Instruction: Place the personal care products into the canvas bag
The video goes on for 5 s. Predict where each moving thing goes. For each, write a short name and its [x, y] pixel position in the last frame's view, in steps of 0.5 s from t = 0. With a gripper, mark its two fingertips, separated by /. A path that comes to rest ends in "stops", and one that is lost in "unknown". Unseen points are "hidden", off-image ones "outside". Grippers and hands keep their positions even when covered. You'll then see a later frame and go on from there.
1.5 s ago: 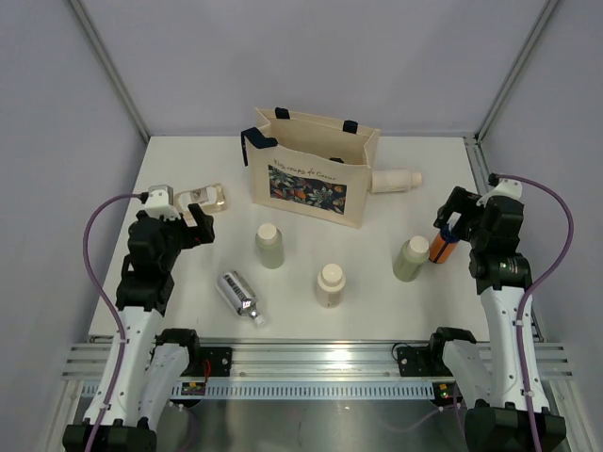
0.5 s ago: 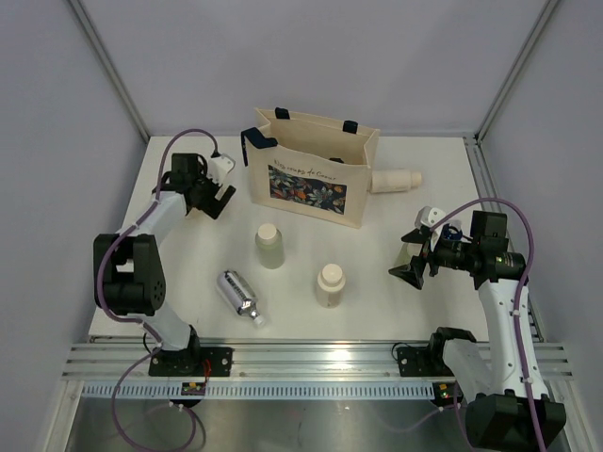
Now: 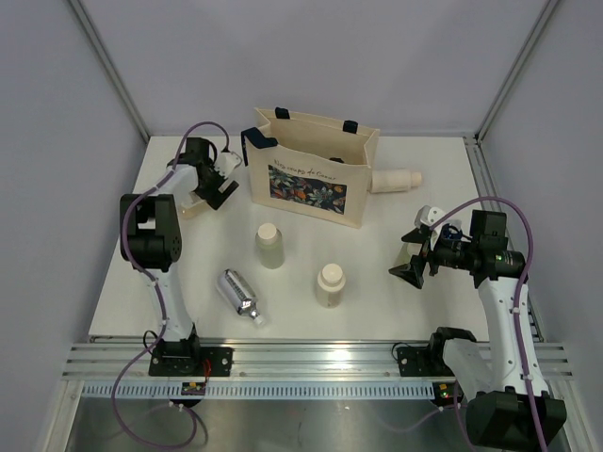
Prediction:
clear amber soap bottle: [199, 201] [197, 206] [196, 212] [201, 217] [218, 208] [224, 179] [263, 147] [302, 115] [312, 146] hidden hidden
robot's left gripper: [199, 187]/[219, 206] [188, 198]/[212, 208] [188, 210]/[212, 209] [199, 222]/[215, 208] [216, 216]/[224, 198] [227, 186]/[226, 168] [259, 155]/[255, 137] [301, 109]/[308, 90] [313, 151]/[328, 133] [308, 165]/[325, 149] [309, 169]/[330, 153]
robot's right gripper: [390, 269]/[401, 239] [391, 268]/[403, 238] [395, 266]/[409, 236] [400, 262]/[417, 234] [403, 259]/[422, 232] [404, 257]/[423, 230] [405, 255]/[425, 229] stops

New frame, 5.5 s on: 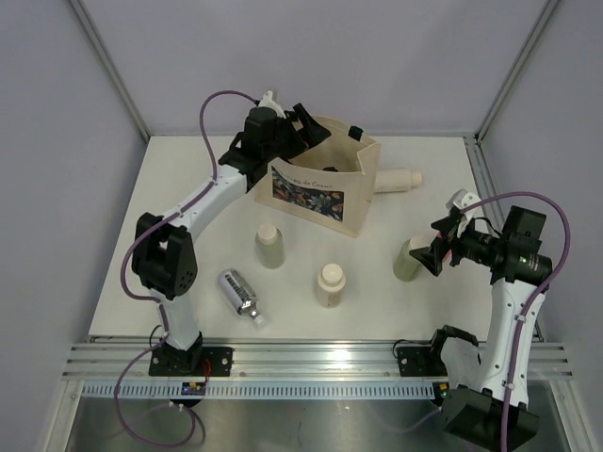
green bottle with cream cap: [411, 259] [411, 259] [411, 259] [411, 259] [411, 259] [405, 256] [388, 228] [360, 164] [332, 114] hidden [318, 178]
robot's left gripper: [305, 145]/[328, 132] [282, 137]/[310, 139] [226, 200]/[257, 217] [216, 224]/[247, 237] [218, 227]/[249, 239] [225, 230]/[254, 243] [229, 232]/[257, 245] [228, 231]/[256, 244] [228, 231]/[257, 242] [229, 231]/[258, 244] [236, 242]/[265, 251]
robot's right gripper: [411, 251]/[431, 225] [419, 253]/[444, 234] [410, 259]/[438, 242] [399, 255]/[425, 243] [400, 256]/[422, 246] [397, 259]/[418, 249] [382, 228]/[399, 222] [361, 147]/[374, 147] [310, 123]/[328, 116] [302, 166]/[318, 150] [311, 150]/[330, 129]

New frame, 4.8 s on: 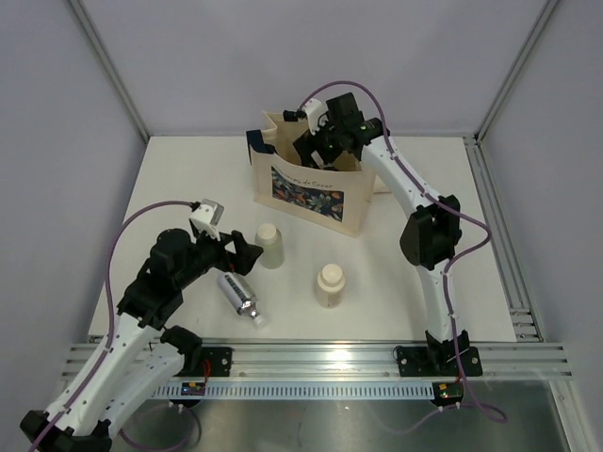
green bottle with cream cap: [318, 177] [318, 180] [318, 183] [318, 184] [318, 184] [318, 184] [318, 184] [318, 184] [318, 184] [318, 185] [317, 189]
pale green bottle with cream cap: [269, 246] [269, 246] [269, 246] [271, 245] [272, 243] [282, 235] [300, 209] [303, 171] [307, 141] [306, 149] [297, 170]
robot's left gripper: [234, 237]/[262, 248] [239, 245]/[267, 254] [251, 247]/[280, 255] [259, 237]/[285, 243] [265, 230]/[286, 234] [277, 227]/[297, 230] [299, 203]/[315, 203] [304, 159]/[314, 152] [306, 139]/[313, 128] [309, 146]/[321, 137] [296, 175]/[320, 169]
robot's right gripper: [305, 169]/[324, 149] [323, 138]/[341, 112] [373, 238]/[382, 207] [386, 258]/[400, 230] [389, 254]/[405, 225] [391, 253]/[407, 225] [393, 251]/[410, 224] [395, 250]/[413, 223] stops

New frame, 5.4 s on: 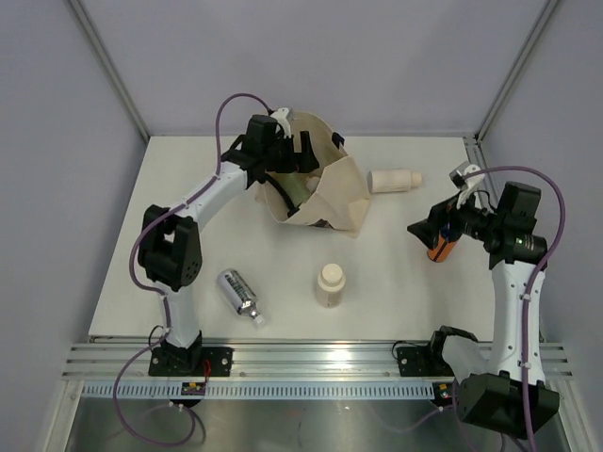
orange bottle with blue top: [445, 242] [445, 242] [445, 241] [444, 238] [443, 234] [432, 232] [405, 219] [348, 178] [308, 155] hidden hidden
robot's left gripper: [291, 164]/[317, 164] [238, 166]/[270, 175] [209, 221]/[242, 228] [209, 220]/[242, 225] [208, 220]/[242, 225] [206, 220]/[239, 223] [203, 222]/[236, 224] [205, 235]/[237, 230] [209, 259]/[235, 244] [218, 289]/[244, 268] [233, 297]/[256, 285]
robot's right gripper: [409, 227]/[432, 208] [432, 214]/[463, 208] [442, 225]/[475, 228] [435, 227]/[462, 229] [433, 220]/[453, 218] [420, 225]/[436, 223] [402, 204]/[412, 199] [326, 158]/[333, 145] [290, 151]/[303, 140] [315, 180]/[330, 155] [338, 161]/[359, 131]

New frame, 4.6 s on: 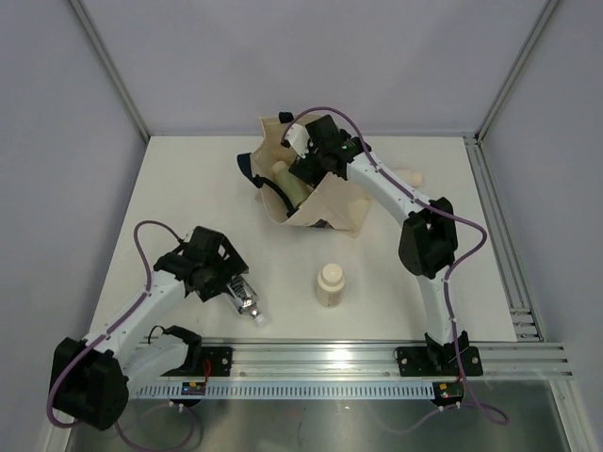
silver metallic bottle: [241, 295] [248, 292] [260, 263] [277, 200] [286, 169] [287, 173] [294, 187] [300, 191] stops
robot's left gripper: [220, 291]/[246, 271] [236, 295]/[257, 285] [259, 274]/[276, 264] [285, 202]/[293, 193] [293, 158]/[303, 147] [284, 170]/[302, 167] [281, 173]/[306, 170] [278, 157]/[304, 157] [220, 196]/[252, 203] [200, 229]/[234, 232] [205, 230]/[238, 234]
robot's right gripper: [315, 181]/[331, 155] [349, 155]/[373, 121] [398, 213]/[419, 198] [413, 213]/[434, 199] [419, 211]/[440, 199] [421, 211]/[441, 199] [420, 212]/[440, 200] [420, 214]/[440, 203] [399, 206]/[417, 184] [394, 187]/[398, 162] [387, 192]/[392, 174]

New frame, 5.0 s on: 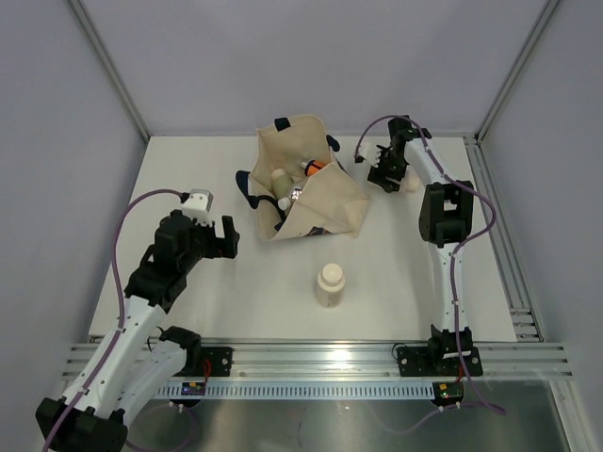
cream lotion bottle: [393, 180] [402, 216] [390, 212] [337, 185] [280, 173] [288, 162] [287, 163] [277, 174] stops
robot's left gripper: [205, 230]/[238, 234] [206, 230]/[239, 234] [217, 231]/[248, 237] [223, 231]/[252, 240] [218, 232]/[248, 244] [209, 231]/[241, 243] [217, 238]/[247, 249] [220, 237]/[249, 250] [264, 257]/[280, 270] [276, 269]/[294, 283] [285, 260]/[304, 275]
robot's right gripper: [387, 192]/[392, 174] [390, 224]/[403, 215] [377, 226]/[387, 215] [333, 201]/[340, 184] [264, 177]/[284, 170] [279, 156]/[304, 157] [275, 146]/[305, 149] [272, 149]/[303, 142] [370, 207]/[390, 182] [399, 230]/[418, 211] [404, 227]/[425, 210]

